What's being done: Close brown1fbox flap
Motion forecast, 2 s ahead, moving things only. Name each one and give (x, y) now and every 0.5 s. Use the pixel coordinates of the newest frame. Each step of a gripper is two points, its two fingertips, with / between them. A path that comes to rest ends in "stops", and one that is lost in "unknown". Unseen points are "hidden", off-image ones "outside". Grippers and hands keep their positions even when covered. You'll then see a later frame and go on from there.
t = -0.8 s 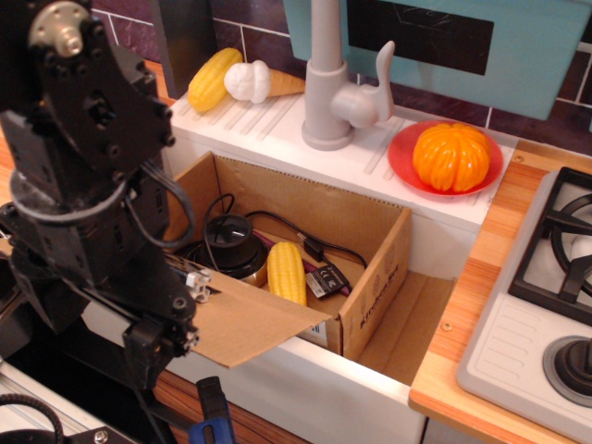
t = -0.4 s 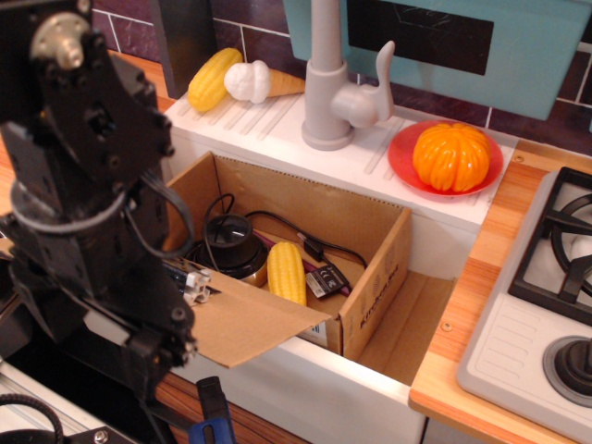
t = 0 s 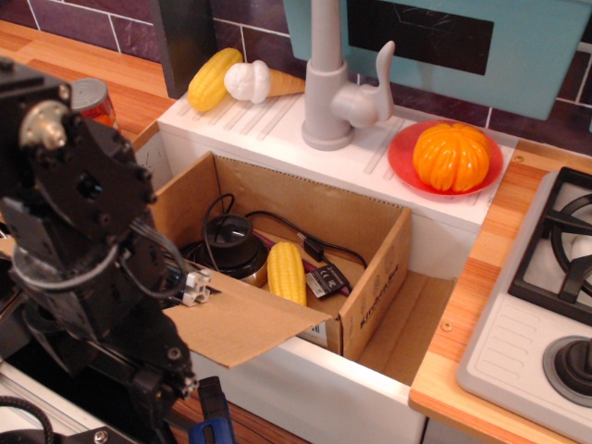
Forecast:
brown cardboard box flap: (153, 287) (159, 268) (173, 245) (206, 217) (245, 202)
black robot gripper: (74, 379)/(155, 431) (87, 340)/(162, 385) (116, 288)/(186, 328) (169, 218)/(236, 255) (202, 179)/(265, 211)

